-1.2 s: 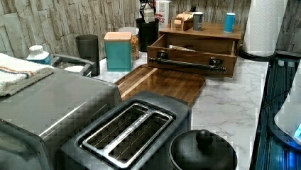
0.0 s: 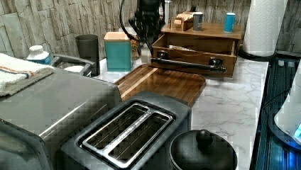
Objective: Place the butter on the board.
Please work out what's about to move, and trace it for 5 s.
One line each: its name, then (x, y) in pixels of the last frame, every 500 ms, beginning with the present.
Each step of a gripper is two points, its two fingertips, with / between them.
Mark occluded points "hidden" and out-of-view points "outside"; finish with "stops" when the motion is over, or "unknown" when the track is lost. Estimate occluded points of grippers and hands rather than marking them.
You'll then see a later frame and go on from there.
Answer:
black robot gripper: (140, 55)/(152, 54) (147, 83)/(159, 82) (149, 99)/(163, 97) (143, 96)/(164, 93) (137, 93)/(166, 90) (136, 92)/(164, 89) (138, 93)/(166, 90) (139, 93)/(167, 91) (138, 92)/(166, 89) stops

